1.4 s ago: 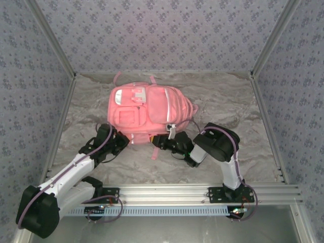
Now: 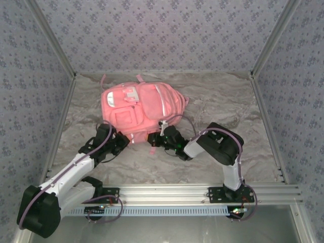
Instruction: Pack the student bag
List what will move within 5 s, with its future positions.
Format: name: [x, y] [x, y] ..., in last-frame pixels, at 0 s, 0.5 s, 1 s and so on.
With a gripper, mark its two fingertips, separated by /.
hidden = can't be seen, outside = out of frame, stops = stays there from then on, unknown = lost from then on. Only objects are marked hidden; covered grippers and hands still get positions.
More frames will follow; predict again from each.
pink backpack: [142, 110] [142, 110] [142, 111] [140, 113] [139, 115] [139, 115] [139, 115] [141, 114] [151, 111] [157, 110] [157, 111]
robot's left gripper: [128, 141]/[128, 141] [129, 142]/[129, 142] [126, 142]/[126, 142] [113, 142]/[114, 141] [142, 108]/[153, 107] [164, 111]/[164, 111] [171, 135]/[173, 135] [110, 140]/[114, 137] [118, 123]/[122, 119] [109, 97]/[116, 91] [129, 139]/[136, 136]
robot's right gripper: [148, 136]/[149, 136] [155, 137]/[155, 137] [163, 137]/[163, 137] [178, 124]/[183, 123] [192, 126]/[199, 126] [199, 128]/[206, 129] [193, 126]/[202, 128] [177, 107]/[184, 109] [186, 124]/[186, 124] [173, 136]/[183, 134] [188, 114]/[198, 117]

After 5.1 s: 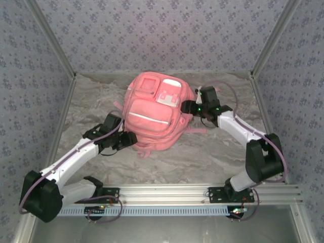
pink backpack: [157, 111] [160, 114] [163, 117] [165, 119] stops
robot's left gripper: [128, 143]/[135, 140] [129, 148]/[136, 144] [125, 124]/[132, 119] [121, 117]/[128, 112] [116, 126]/[123, 121] [113, 132]/[120, 127] [123, 138]/[131, 135] [142, 150]/[150, 152] [147, 150]/[155, 154] [149, 150]/[154, 153] [153, 151]/[153, 152]
robot's right gripper: [183, 107]/[193, 109] [157, 109]/[166, 107] [157, 115]/[164, 113] [165, 110]/[174, 109] [144, 110]/[153, 112] [138, 111]/[144, 113] [140, 115]/[140, 115] [140, 112]/[140, 112] [141, 112]/[141, 112] [142, 113]/[142, 113] [143, 113]/[143, 114]

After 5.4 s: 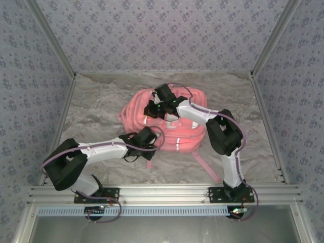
pink backpack: [166, 119] [166, 120] [168, 120] [178, 125] [180, 123] [180, 123] [180, 123] [179, 123] stops
robot's left gripper: [151, 150]/[151, 151] [143, 147]/[144, 148] [141, 145]/[142, 145] [150, 150]/[151, 150] [165, 153]/[169, 155] [162, 152]/[162, 152] [158, 152]/[158, 152] [153, 147]/[153, 147] [143, 143]/[143, 143] [142, 140]/[142, 140] [148, 145]/[148, 145]
robot's right gripper: [145, 114]/[145, 114] [146, 113]/[146, 113] [149, 113]/[149, 113] [155, 116]/[155, 116] [154, 118]/[154, 118] [154, 120]/[154, 120] [154, 119]/[155, 119] [154, 122]/[154, 122] [155, 121]/[155, 121] [155, 127]/[165, 124] [183, 143]/[189, 143]

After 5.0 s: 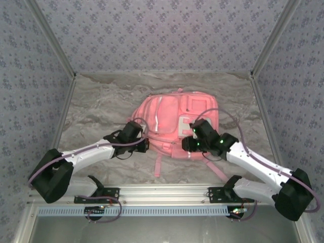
pink backpack: [178, 125] [179, 119] [180, 113] [181, 110] [181, 110] [181, 110] [182, 111] [185, 113] [186, 114] stops
robot's left gripper: [148, 145]/[148, 145] [166, 152]/[166, 152] [173, 151]/[173, 151] [174, 152]/[174, 152] [173, 151]/[173, 151] [167, 148]/[167, 148] [166, 147]/[166, 147] [160, 144]/[160, 144] [156, 140]/[156, 140] [153, 138]/[153, 138] [153, 138]/[155, 138]
robot's right gripper: [183, 144]/[189, 144] [200, 137]/[206, 139] [199, 129]/[204, 135] [191, 139]/[194, 147] [186, 138]/[186, 139] [188, 139]/[188, 139] [191, 139]/[191, 139] [195, 143]/[195, 143] [199, 142]/[199, 143] [203, 143]/[204, 143] [201, 143]/[202, 144]

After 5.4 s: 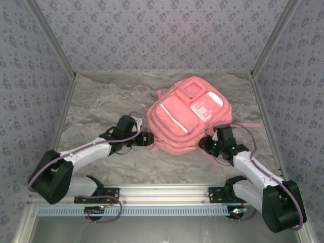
robot's left gripper: [147, 138]/[154, 138] [152, 138]/[158, 138] [153, 137]/[159, 137] [156, 136]/[158, 136] [158, 137]/[158, 137] [157, 140]/[159, 140] [158, 141]/[158, 141] [159, 144]/[160, 145] [159, 144]/[159, 144] [153, 142]/[153, 142] [151, 135]/[151, 135]
robot's right gripper: [199, 144]/[200, 145] [197, 145]/[198, 145] [195, 144]/[195, 145] [194, 144]/[195, 145] [194, 144]/[195, 145] [194, 145]/[195, 145] [194, 145]/[195, 145] [194, 145]/[195, 145] [195, 145]/[195, 145] [199, 145]/[199, 145] [206, 140]/[206, 140]

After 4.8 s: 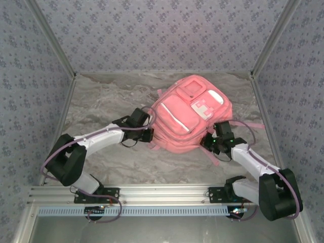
pink backpack: [189, 114] [190, 109] [182, 108] [177, 108] [178, 110] [178, 110] [179, 110] stops
robot's left gripper: [150, 137]/[150, 137] [154, 136]/[154, 136] [169, 145]/[169, 145] [179, 147]/[179, 147] [180, 148]/[180, 148] [175, 148]/[175, 148] [167, 146]/[167, 146] [157, 141]/[157, 141] [159, 142]/[159, 142] [171, 146]/[171, 146] [173, 145]/[173, 145]
robot's right gripper: [202, 143]/[202, 143] [207, 131]/[212, 135] [202, 114]/[210, 118] [194, 135]/[200, 142] [190, 135]/[192, 137] [194, 137]/[194, 137] [196, 137]/[196, 137] [202, 136]/[202, 136] [204, 129]/[210, 134] [186, 136]/[191, 143] [180, 135]/[184, 142]

